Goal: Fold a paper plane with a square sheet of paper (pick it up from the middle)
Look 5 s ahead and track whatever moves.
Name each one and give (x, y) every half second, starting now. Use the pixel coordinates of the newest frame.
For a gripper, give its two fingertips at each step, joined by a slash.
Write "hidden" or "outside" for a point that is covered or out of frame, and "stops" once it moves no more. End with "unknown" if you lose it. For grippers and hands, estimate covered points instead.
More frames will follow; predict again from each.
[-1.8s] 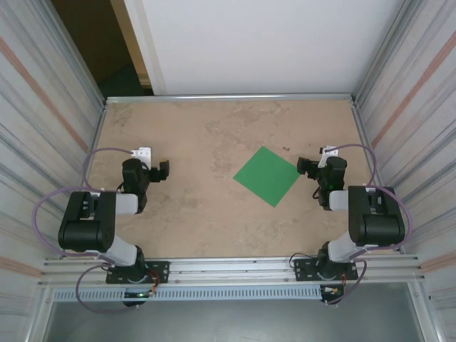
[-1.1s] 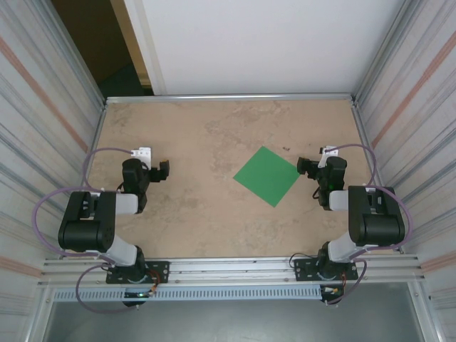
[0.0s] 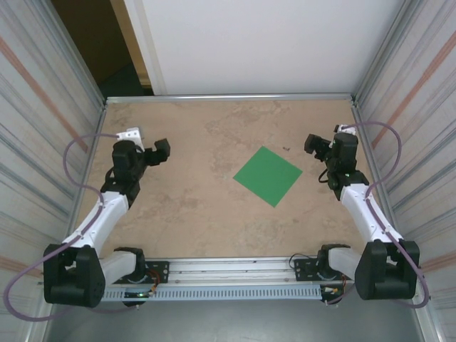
green paper sheet: (268, 176) (268, 176) (268, 176) (247, 185) (230, 193) stops
robot's left gripper: (140, 146)/(164, 142) (174, 158)/(191, 150) (183, 159)/(200, 152) (189, 162)/(206, 155) (187, 173)/(206, 167) (220, 185)/(242, 189) (222, 192)/(244, 197) (221, 192)/(241, 197) (221, 192)/(242, 196) (208, 184)/(229, 180) (208, 192)/(225, 189)
robot's right gripper: (313, 138)/(337, 147) (271, 158)/(291, 168) (267, 158)/(284, 171) (246, 164)/(265, 172) (226, 175)/(246, 181) (274, 165)/(292, 177) (274, 167)/(292, 179) (272, 167)/(291, 179) (272, 168)/(291, 181) (245, 182)/(261, 188) (242, 187)/(253, 191)

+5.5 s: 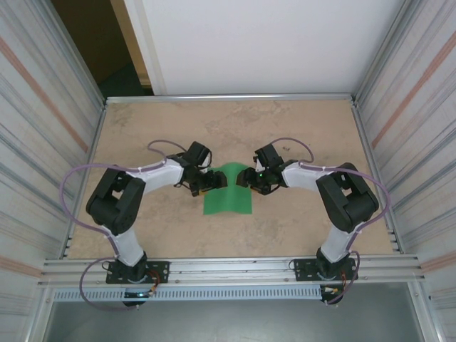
green paper sheet: (228, 188) (224, 185) (222, 185) (219, 183) (223, 167) (231, 152) (233, 150) (236, 155) (252, 153) (236, 172) (235, 178)
robot's left gripper: (208, 192)/(224, 187) (209, 190)/(225, 183) (209, 190)/(222, 185) (210, 191)/(214, 189) (222, 166)/(224, 164) (230, 153)/(232, 151) (229, 153)/(230, 151) (225, 161)/(230, 155) (200, 172)/(213, 161) (199, 179)/(212, 168) (216, 184)/(230, 176)
robot's right gripper: (238, 184)/(249, 188) (230, 181)/(240, 184) (227, 180)/(236, 184) (246, 171)/(254, 177) (253, 154)/(263, 164) (238, 142)/(246, 153) (243, 141)/(247, 146) (247, 149)/(247, 149) (253, 147)/(253, 147) (235, 163)/(235, 163) (240, 170)/(240, 170)

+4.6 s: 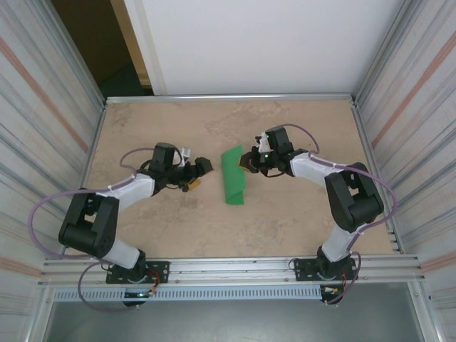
robot's left gripper: (201, 181)/(214, 170) (218, 185)/(231, 176) (224, 188)/(233, 183) (222, 189)/(231, 185) (222, 189)/(229, 186) (221, 191)/(230, 188) stops
robot's right gripper: (238, 164)/(238, 164) (239, 171)/(239, 171) (241, 173)/(241, 173) (240, 173)/(242, 174) (256, 162)/(265, 169) (259, 167)/(268, 174) (259, 168)/(268, 175) (254, 174)/(262, 179) (251, 175)/(259, 180) (243, 177)/(247, 179) (240, 179)/(243, 181)

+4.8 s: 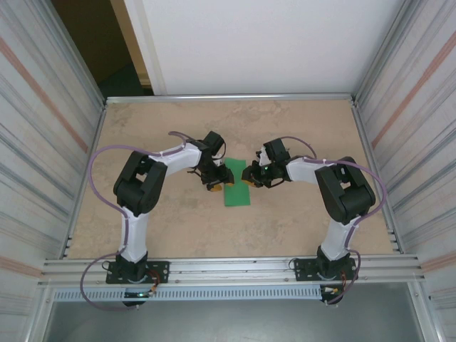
robot's left gripper: (220, 193)/(230, 190) (220, 193)/(230, 190) (221, 190)/(231, 187) (220, 172)/(229, 169) (239, 183)/(239, 183) (233, 187)/(234, 187) (216, 182)/(217, 182) (235, 177)/(235, 177) (217, 168)/(218, 168) (234, 169)/(235, 168) (229, 165)/(229, 165)

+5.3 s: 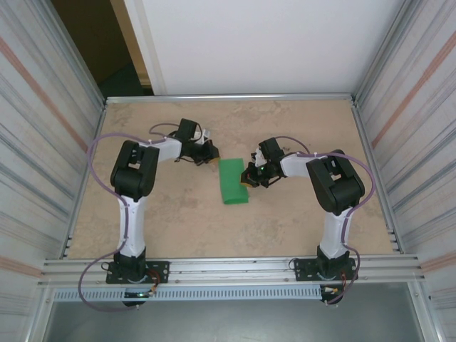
robot's left gripper: (219, 157)/(219, 157) (219, 158)/(220, 157) (231, 185)/(231, 185) (223, 190)/(223, 190) (232, 185)/(232, 185) (232, 194)/(232, 193) (212, 199)/(212, 198) (233, 197)/(233, 197) (217, 207)/(217, 207) (223, 174)/(223, 174) (230, 178)/(230, 178)
robot's right gripper: (242, 184)/(242, 184) (242, 184)/(242, 184) (242, 184)/(242, 184) (242, 184)/(242, 184) (242, 184)/(242, 184) (242, 184)/(242, 184) (242, 184)/(242, 184) (242, 184)/(242, 184) (242, 184)/(242, 184) (240, 181)/(242, 182) (246, 172)/(257, 177)

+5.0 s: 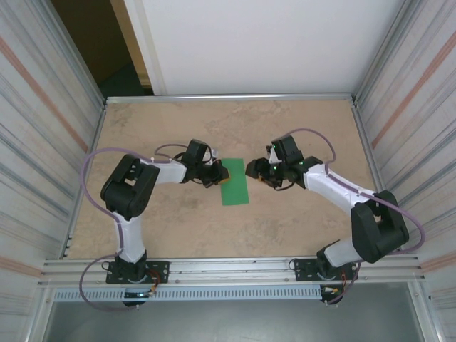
robot's right gripper: (247, 173)/(258, 178) (248, 190)/(258, 196) (246, 196)/(255, 201) (245, 196)/(251, 199) (245, 197)/(251, 200) (245, 197)/(249, 199) (246, 192)/(248, 193) (249, 193)/(249, 193) (250, 194)/(250, 194) (240, 189)/(240, 189) (239, 186)/(239, 186)

